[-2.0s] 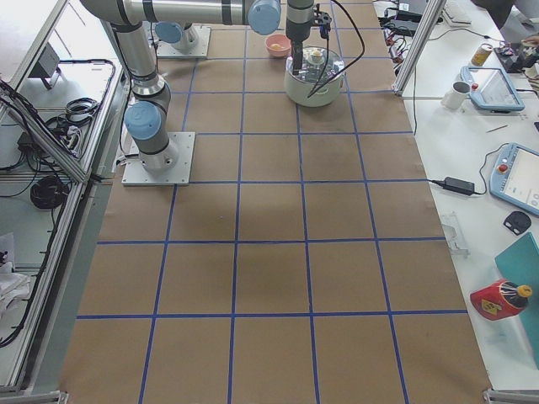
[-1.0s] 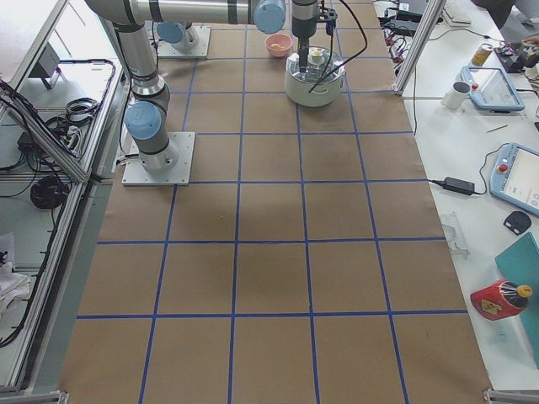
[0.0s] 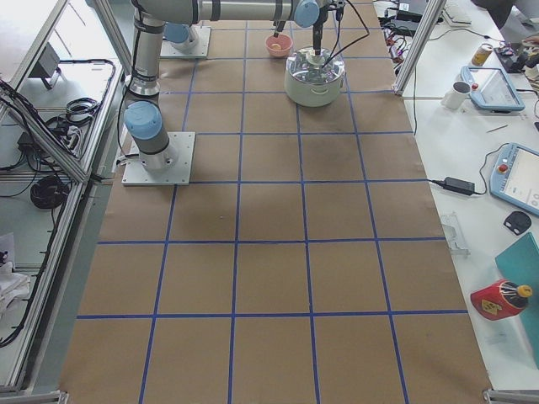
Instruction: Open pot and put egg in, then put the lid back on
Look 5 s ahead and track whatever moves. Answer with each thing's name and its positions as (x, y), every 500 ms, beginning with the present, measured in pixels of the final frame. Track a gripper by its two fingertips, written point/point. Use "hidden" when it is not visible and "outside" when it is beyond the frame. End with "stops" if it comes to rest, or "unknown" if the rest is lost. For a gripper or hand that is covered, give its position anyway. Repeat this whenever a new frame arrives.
glass pot lid: (315, 65) (315, 65) (315, 65) (315, 65) (315, 65) (315, 62) (314, 57) (315, 61) (316, 69) (311, 82) (310, 85)
brown egg: (276, 46) (276, 46) (276, 46) (276, 46) (276, 46) (278, 45) (281, 43) (289, 36) (300, 28) hidden hidden
right gripper: (318, 56)/(317, 50) (317, 59)/(316, 53) (316, 63)/(315, 57) (315, 63)/(315, 57) (315, 62)/(315, 57) (315, 60)/(315, 55) (314, 54)/(314, 50) (315, 57)/(315, 53) (317, 64)/(317, 60) (311, 77)/(311, 72) (310, 79)/(310, 74)
left gripper: (275, 37)/(277, 36) (277, 42)/(279, 40) (279, 47)/(280, 45) (278, 47)/(280, 45) (278, 48)/(280, 45) (279, 47)/(281, 44) (281, 44)/(283, 41) (288, 38)/(291, 35) (298, 30)/(302, 27) outside outside

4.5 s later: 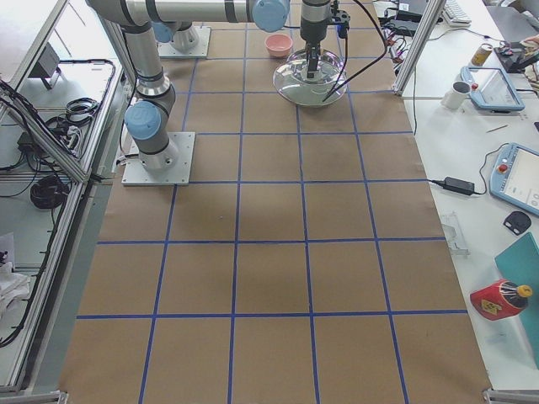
glass pot lid: (311, 83) (310, 85) (308, 86) (307, 87) (307, 87) (308, 84) (309, 77) (310, 71) (311, 62) (312, 53) (312, 55)
right gripper: (311, 77)/(311, 72) (310, 79)/(310, 74) (308, 80)/(308, 75) (307, 82)/(307, 76) (307, 81)/(307, 76) (308, 78)/(308, 73) (308, 72)/(308, 67) (309, 66)/(309, 62) (309, 58)/(309, 53) (308, 49)/(308, 44) (308, 51)/(308, 47)

